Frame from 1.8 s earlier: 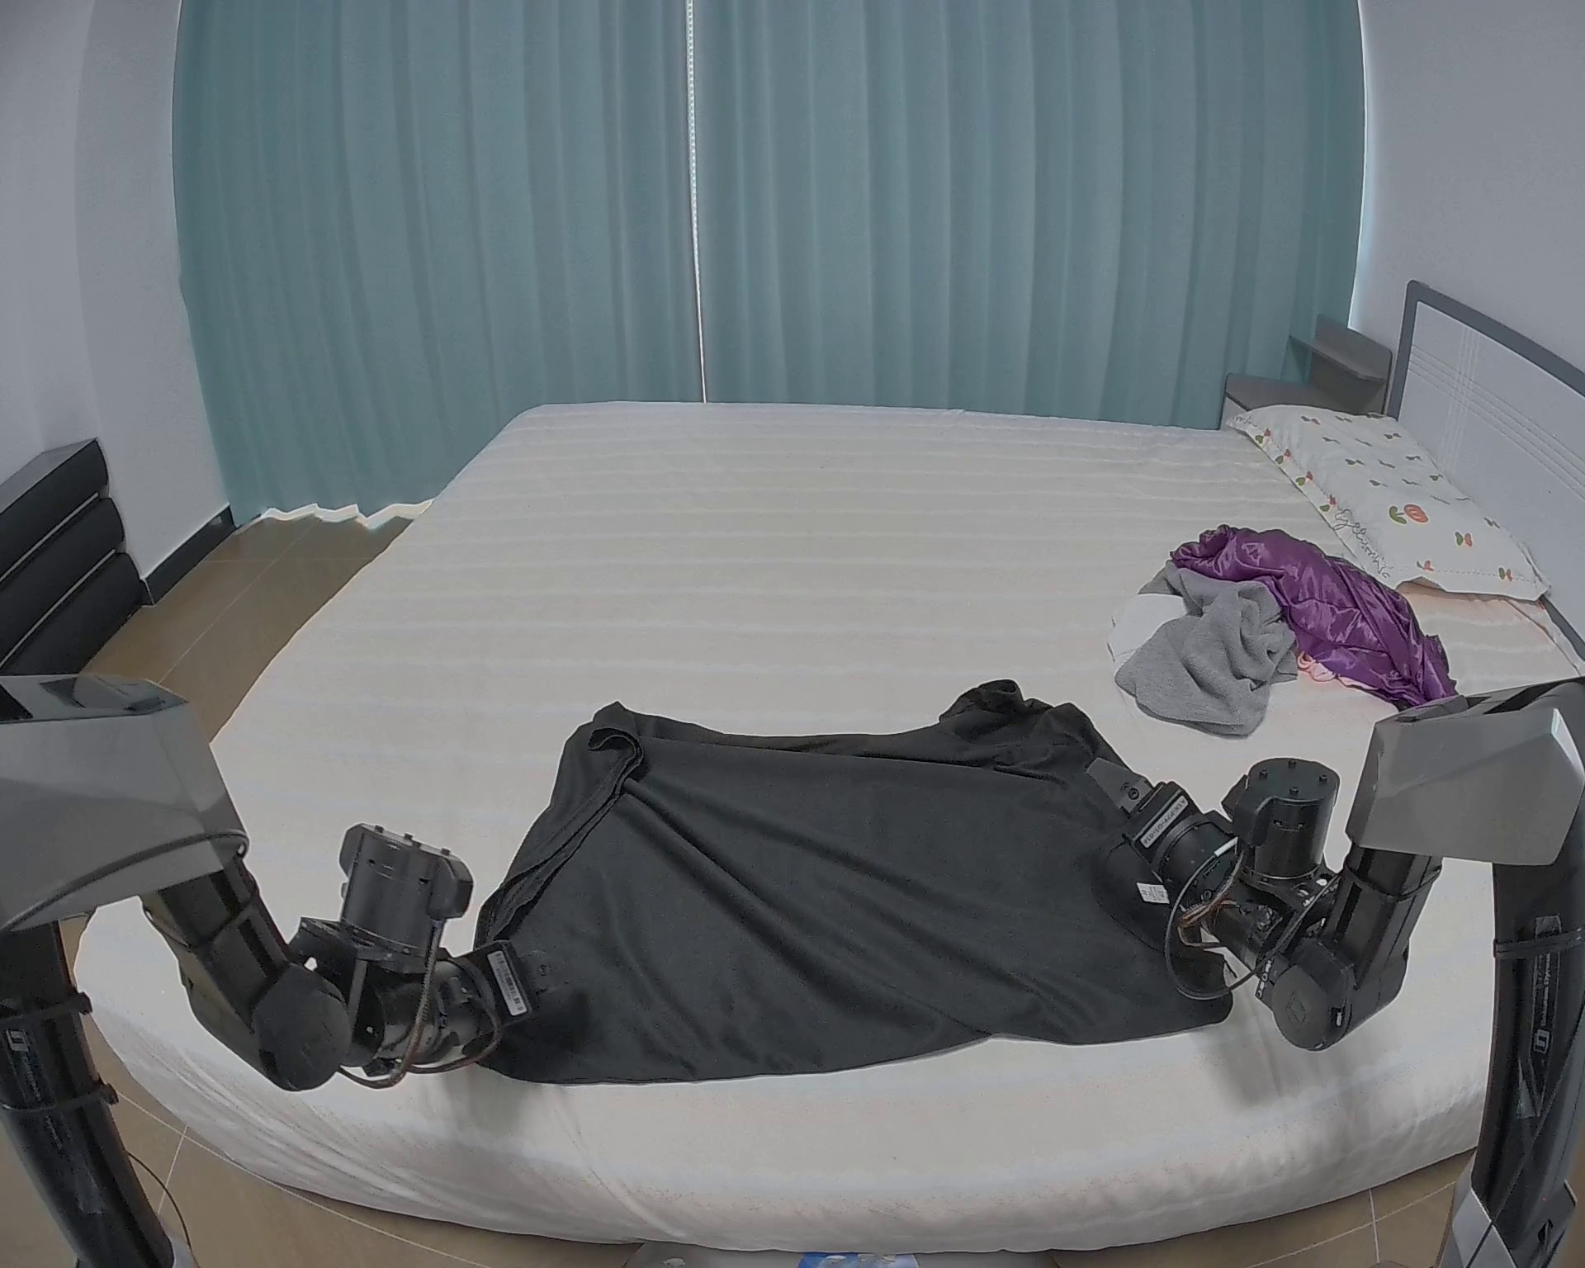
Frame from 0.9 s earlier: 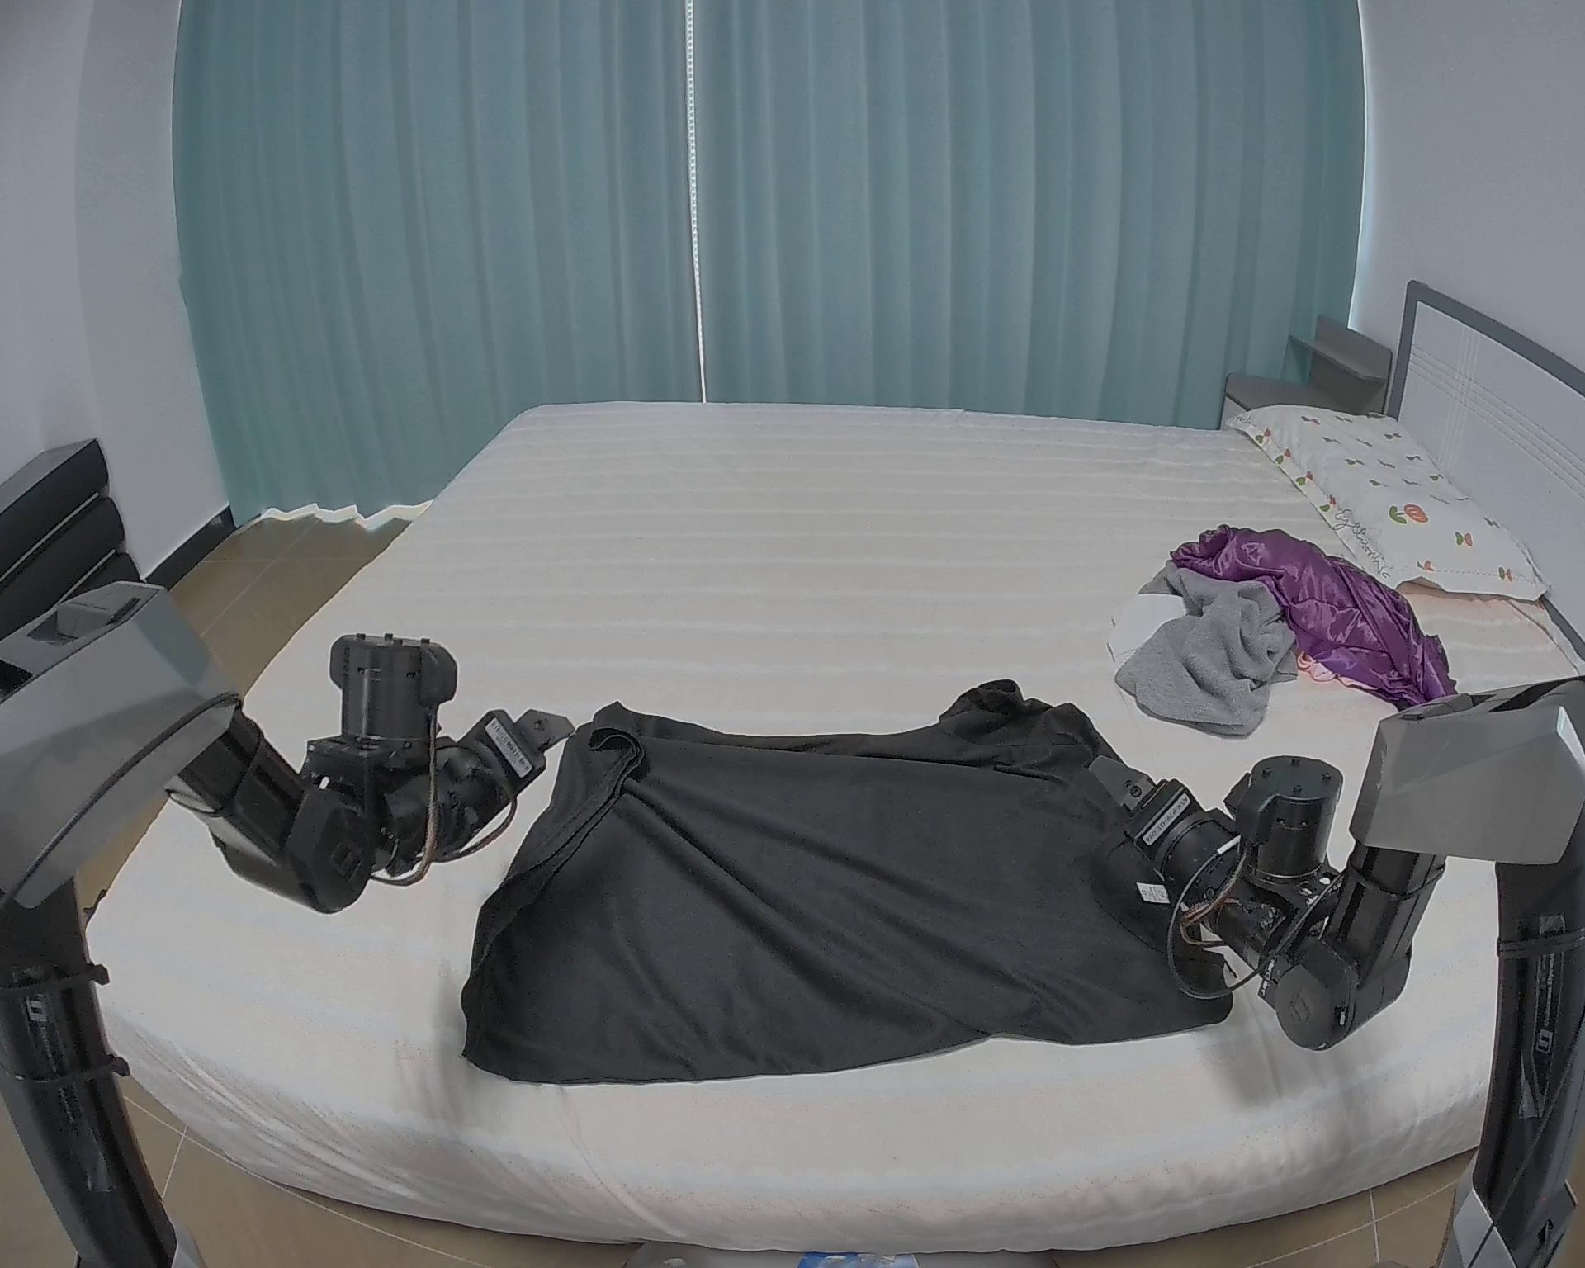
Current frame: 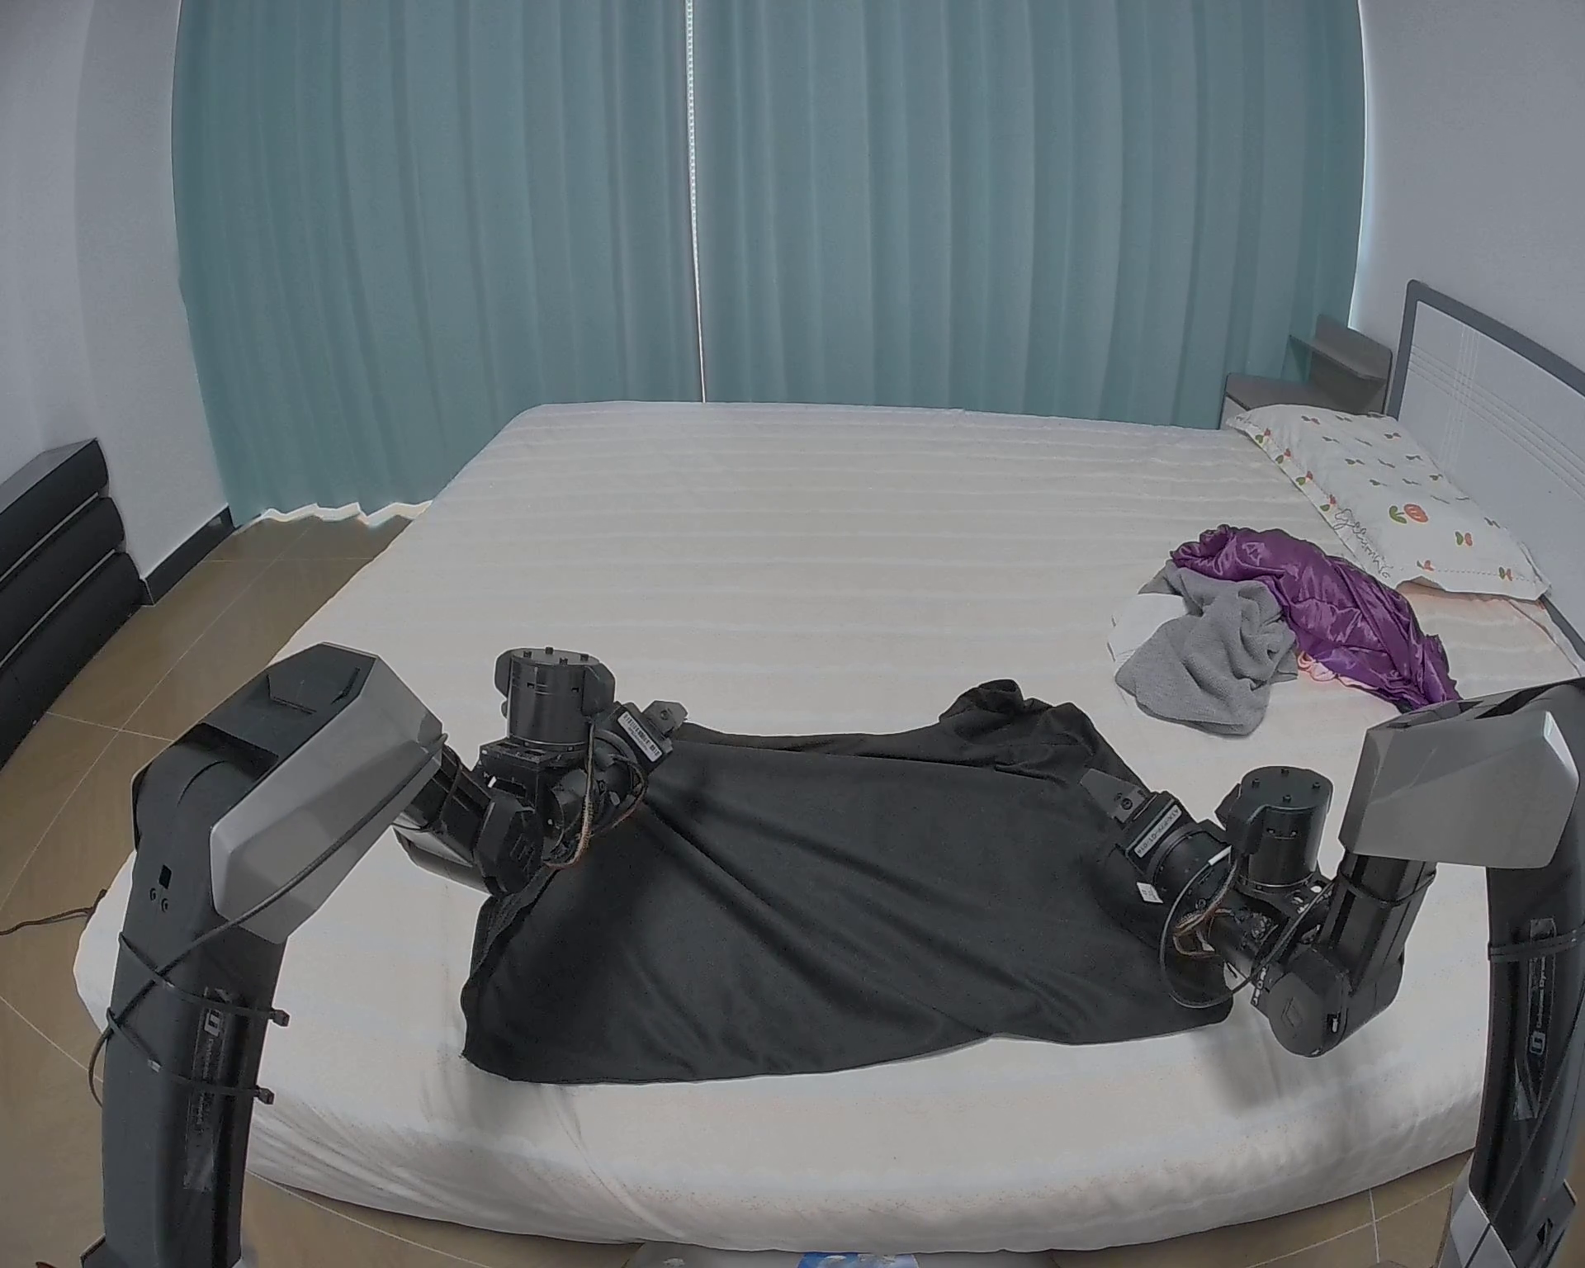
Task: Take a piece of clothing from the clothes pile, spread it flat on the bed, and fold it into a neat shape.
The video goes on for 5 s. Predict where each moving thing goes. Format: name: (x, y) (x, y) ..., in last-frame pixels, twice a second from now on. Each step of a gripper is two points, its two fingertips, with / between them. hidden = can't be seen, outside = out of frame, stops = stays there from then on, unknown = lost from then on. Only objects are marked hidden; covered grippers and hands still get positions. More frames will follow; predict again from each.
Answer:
robot's left gripper: (603, 778)/(674, 711) (581, 785)/(649, 718) (487, 757)/(544, 687) (472, 725)/(528, 652) (585, 721)/(649, 652) (592, 749)/(655, 685) (482, 721)/(535, 653) (486, 697)/(539, 624) (605, 739)/(669, 669) (569, 767)/(630, 699) (459, 737)/(513, 669)

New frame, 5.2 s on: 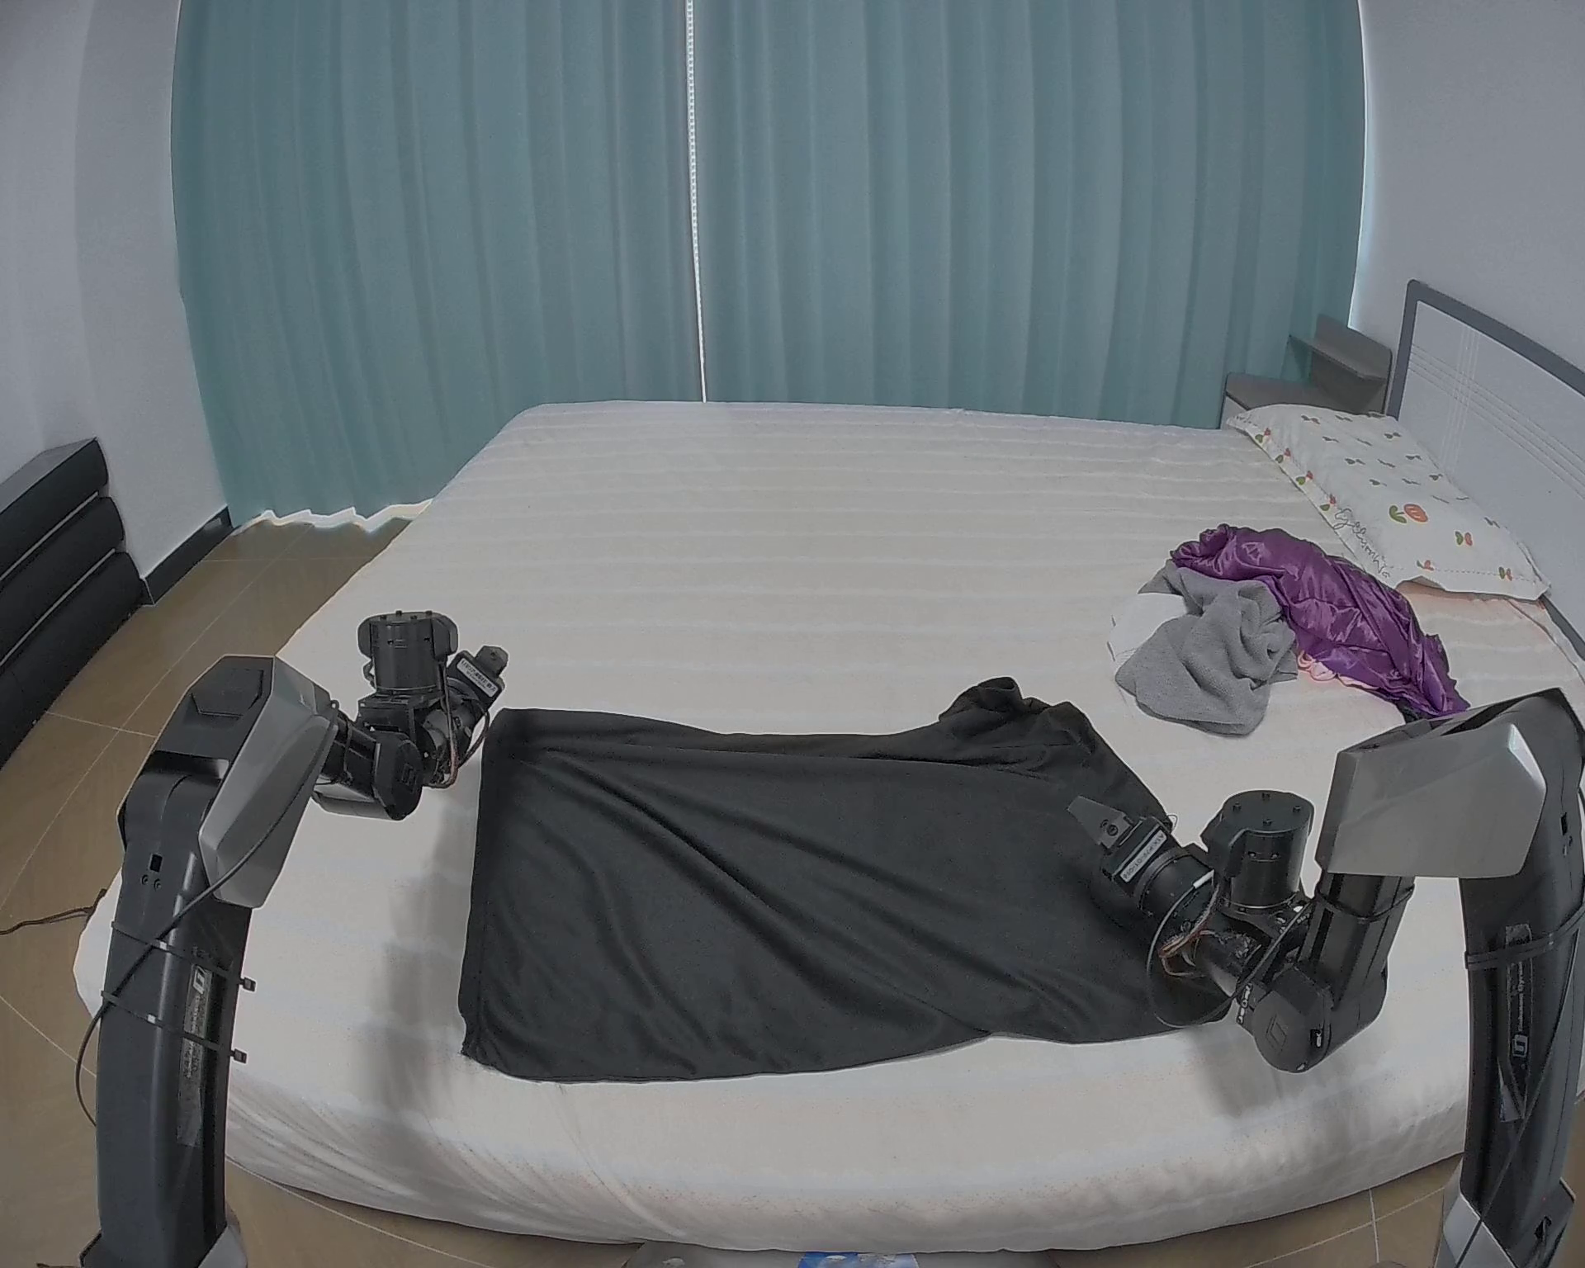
black T-shirt: (827, 887) (827, 887) (827, 887) (822, 866) (817, 845) (815, 837) stops
robot's left gripper: (447, 727)/(500, 657) (436, 759)/(492, 683) (459, 881)/(521, 794) (484, 954)/(538, 857) (487, 993)/(546, 901) (477, 1018)/(547, 939) (491, 984)/(509, 965) (459, 993)/(463, 989) (415, 961)/(419, 956) stops
robot's right gripper: (1080, 807)/(1138, 869) (1087, 798)/(1144, 861) (1096, 791)/(1153, 855) (1105, 820)/(1166, 884) (1128, 868)/(1191, 930) (1130, 881)/(1194, 942) (1136, 880)/(1198, 942) (1149, 877)/(1210, 940) (1174, 880)/(1237, 937) (1158, 890)/(1221, 944) (1163, 879)/(1166, 883)

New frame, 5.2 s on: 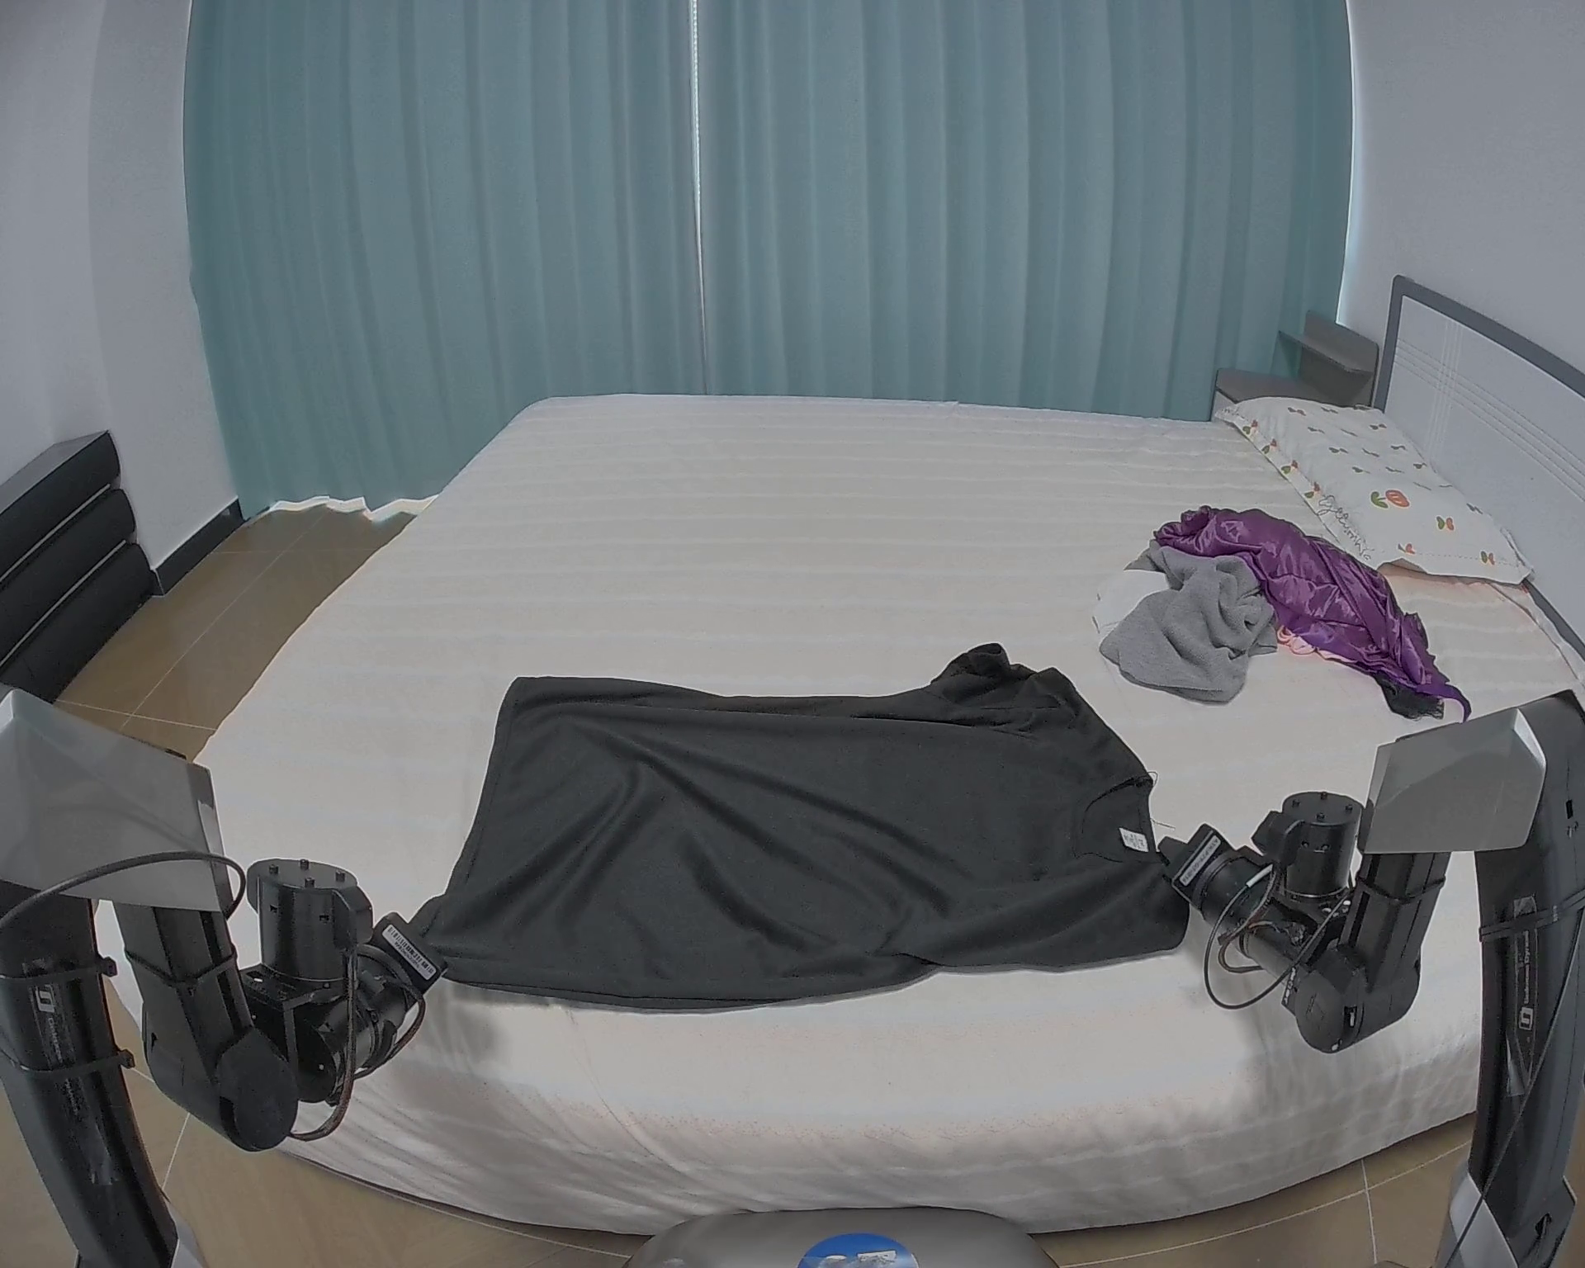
black T-shirt: (802, 835) (797, 832) (793, 829) (790, 827) (790, 827) (790, 827) (790, 827) (794, 829) (805, 836) (817, 845) (827, 871)
robot's right gripper: (1167, 846)/(1171, 850) (1149, 774)/(1153, 778) (1127, 705)/(1131, 709) (1082, 693)/(1134, 744) (1104, 758)/(1164, 815) (1090, 877)/(1161, 916) (1094, 889)/(1127, 904) (1128, 909)/(1132, 911) (1182, 945)/(1186, 947) (1222, 1003)/(1226, 1005) (1201, 1072)/(1231, 1080)

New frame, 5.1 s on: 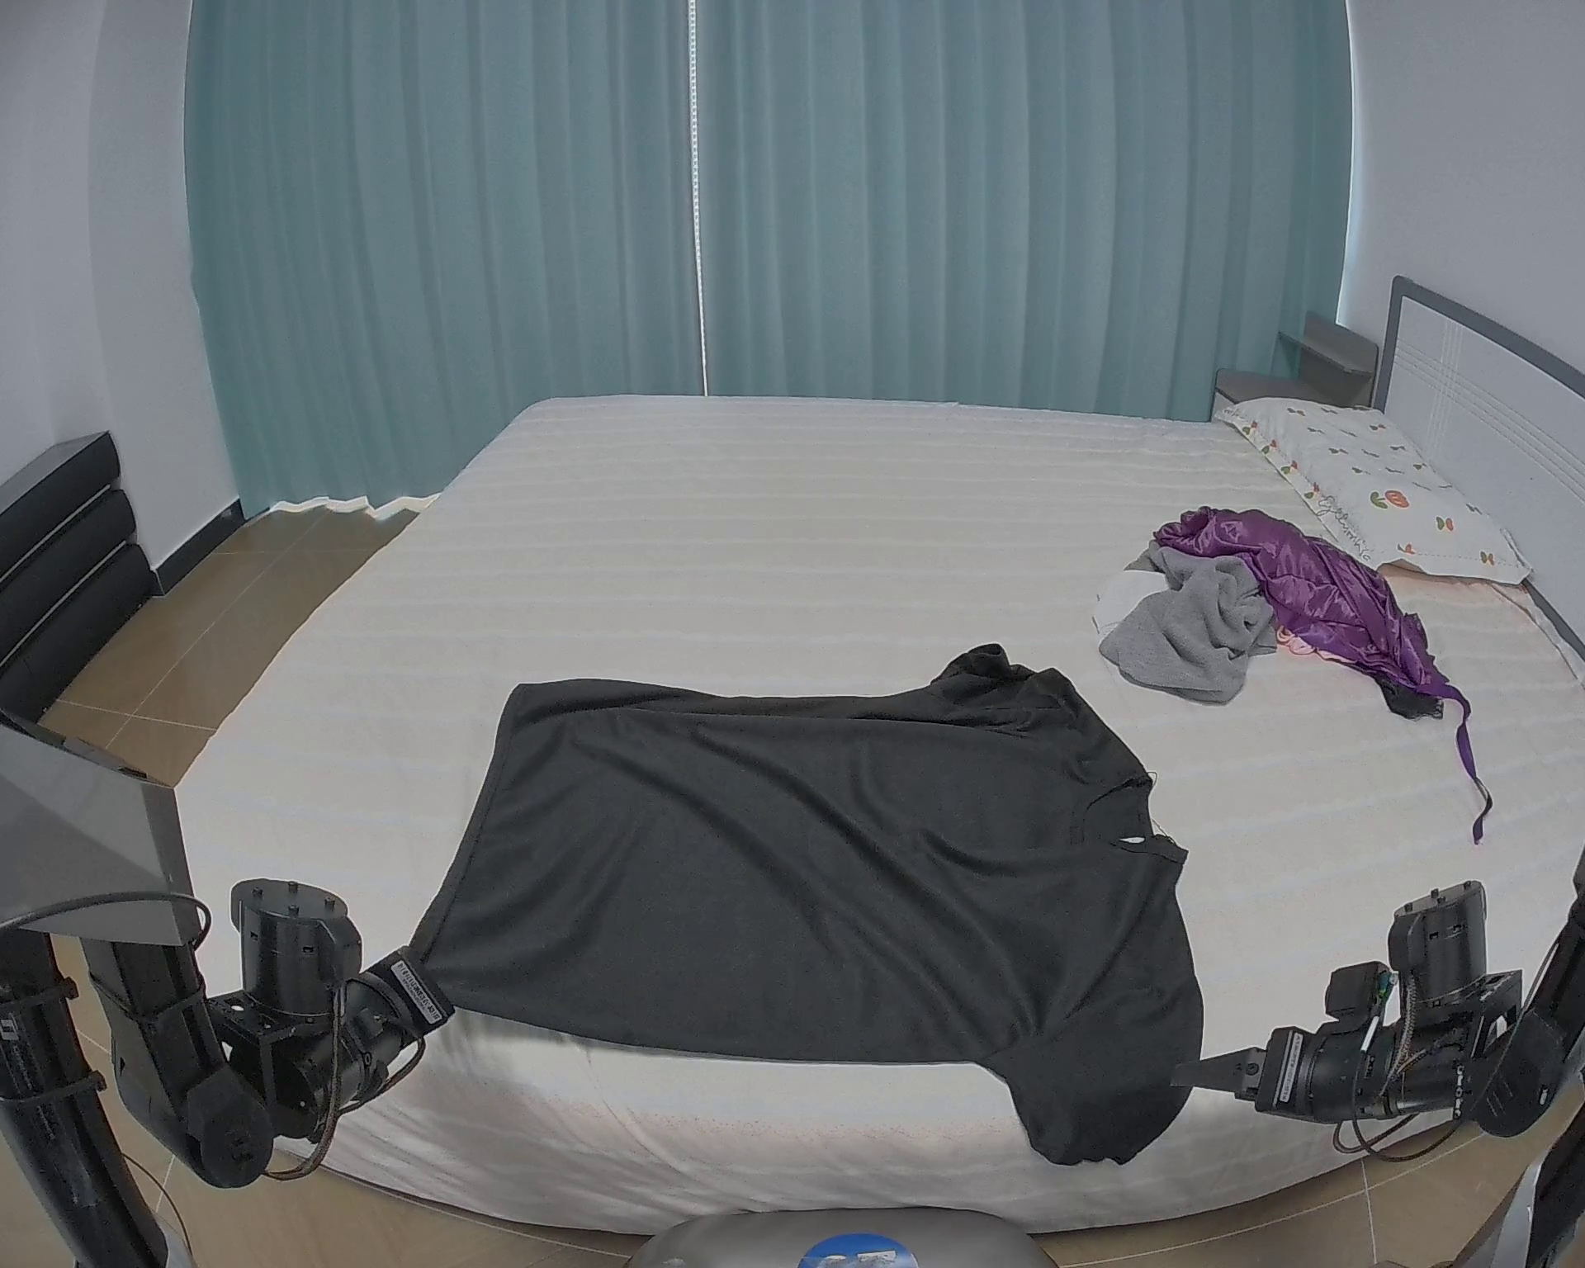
black T-shirt: (830, 877) (830, 878) (830, 881) (831, 887) (832, 892) (832, 893) (832, 894) (845, 897) (860, 913) (862, 944) (864, 954)
robot's left gripper: (415, 978)/(421, 975) (418, 987)/(423, 984) (420, 1004)/(425, 1001) (415, 1053)/(421, 1050) (423, 1059)/(430, 1057) (370, 1050)/(470, 1015) (360, 983)/(451, 929) (365, 975)/(451, 915) (372, 971)/(456, 909) (393, 970)/(473, 903) (405, 956)/(483, 888)
robot's right gripper: (1180, 1075)/(1240, 1090) (1150, 1007)/(1223, 1031) (1184, 1018)/(1189, 1020) (1215, 1026)/(1219, 1028) (1221, 1025)/(1225, 1027) (1197, 974)/(1262, 1011) (1210, 938)/(1268, 983) stops

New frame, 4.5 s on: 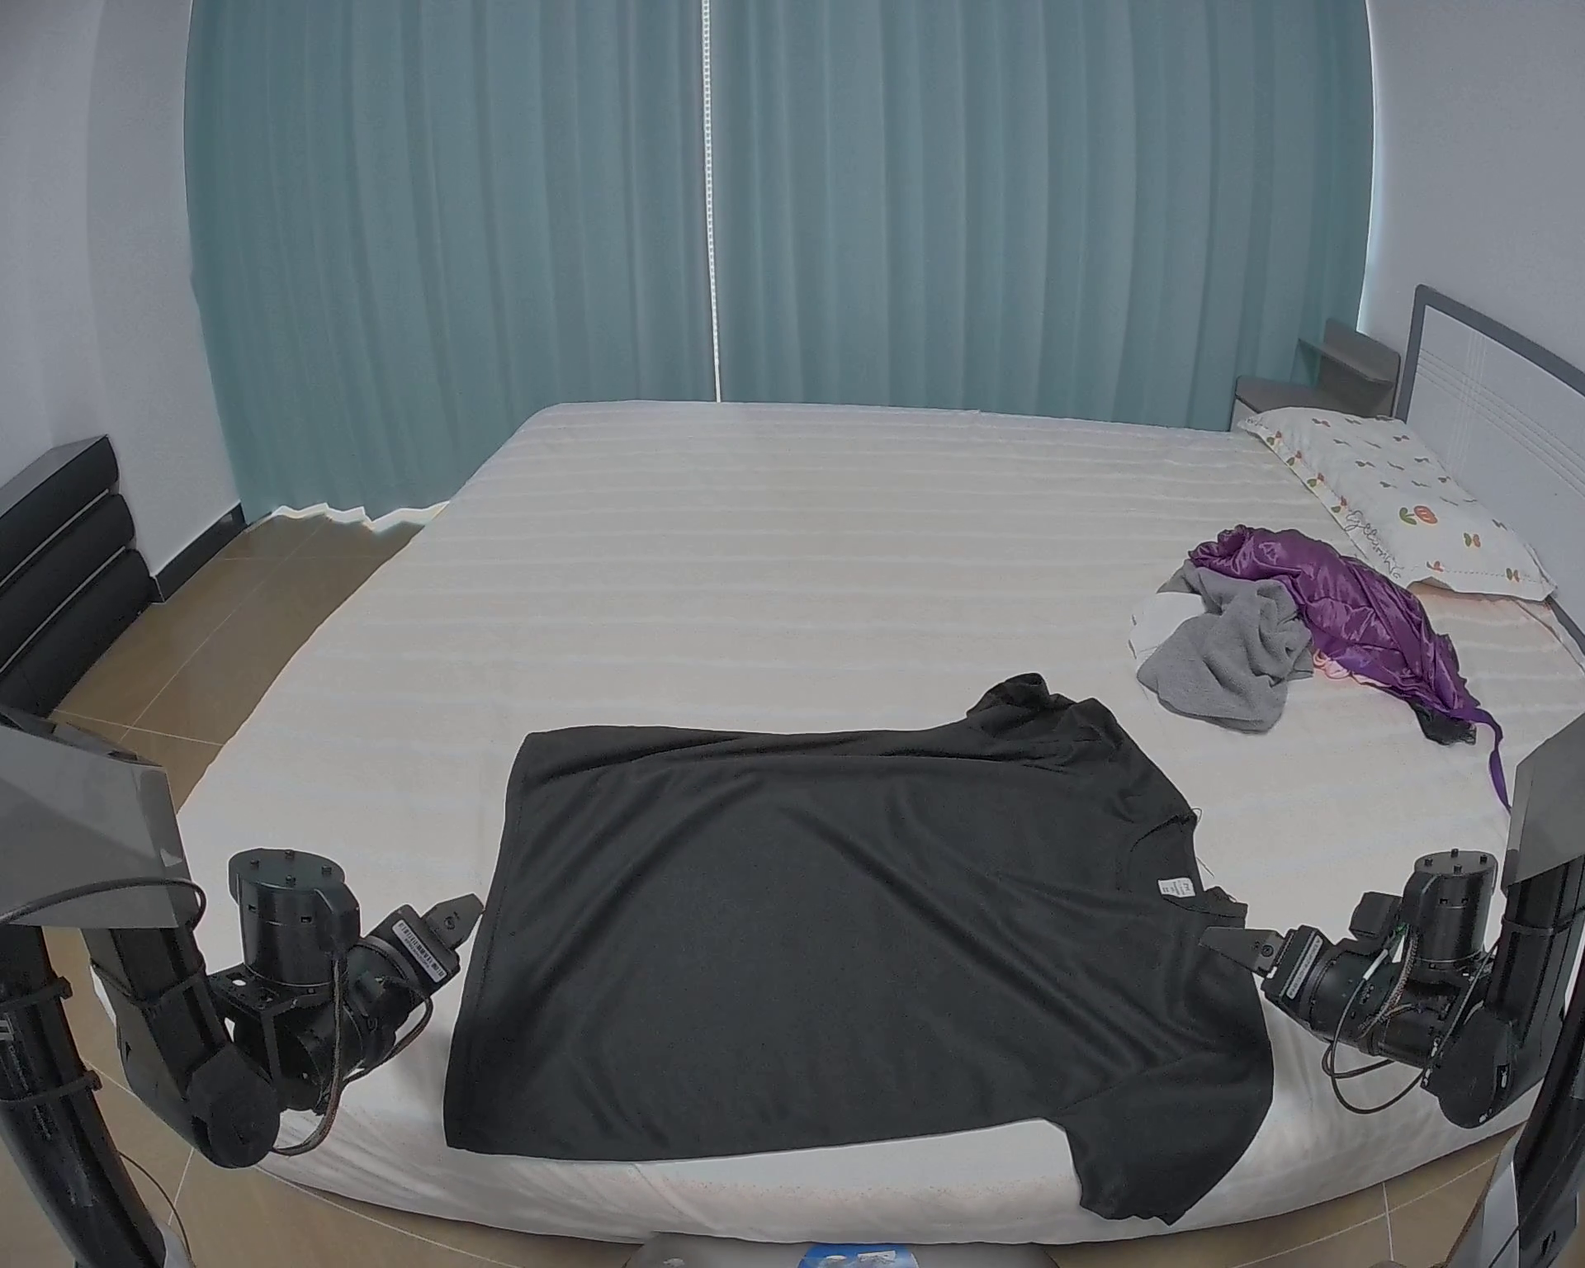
robot's left gripper: (393, 970)/(473, 903) (405, 956)/(483, 888) (409, 962)/(485, 892) (414, 967)/(490, 897) (417, 922)/(492, 850) (449, 784)/(520, 707) (487, 720)/(552, 651) (484, 745)/(546, 683) (507, 734)/(519, 721) (487, 696)/(490, 692) (485, 696)/(488, 692)
robot's right gripper: (1209, 938)/(1267, 985) (1208, 936)/(1265, 984) (1207, 936)/(1265, 984) (1208, 936)/(1265, 984) (1205, 932)/(1259, 986) (1201, 926)/(1253, 981) (1193, 929)/(1246, 984) (1183, 941)/(1237, 995) (1180, 937)/(1234, 991) (1158, 832)/(1211, 890) (1111, 717)/(1173, 775)

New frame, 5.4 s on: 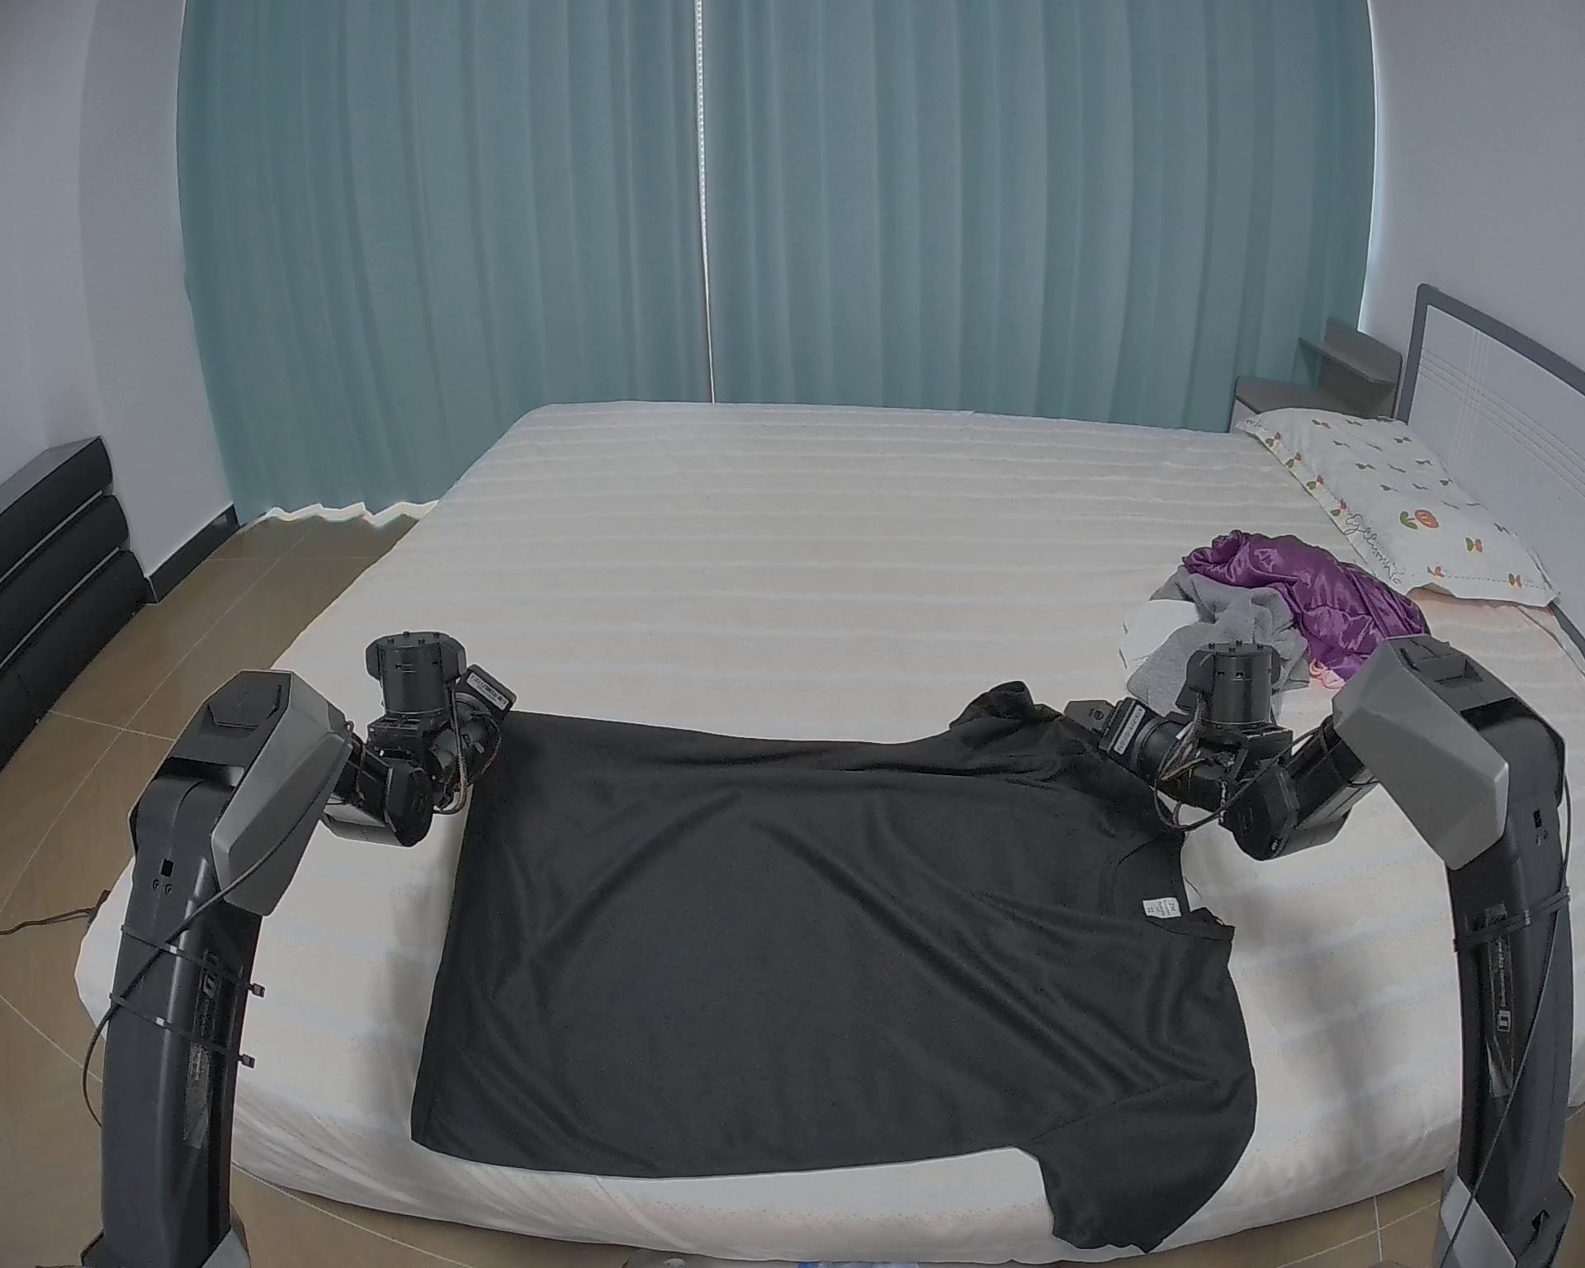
black T-shirt: (832, 954) (832, 954) (835, 948) (847, 948) (854, 949) (853, 950) (850, 948) (847, 946) (841, 935) (835, 923) (832, 914)
robot's left gripper: (485, 704)/(488, 700) (485, 711)/(488, 707) (486, 703)/(489, 699) (488, 674)/(491, 670) (502, 675)/(504, 671) (513, 721)/(560, 652) (530, 749)/(579, 681) (535, 707)/(537, 702) (510, 685)/(513, 681) (492, 670)/(494, 666) (481, 659)/(483, 655)
robot's right gripper: (1072, 713)/(1139, 758) (1077, 722)/(1120, 751) (1120, 711)/(1123, 714) (1155, 660)/(1158, 662) (1152, 670)/(1155, 673) (1149, 683)/(1152, 685) (1145, 685)/(1148, 688) (1144, 685)/(1147, 687) (1138, 669)/(1141, 671) (1133, 642)/(1136, 645) (1136, 632)/(1139, 635)

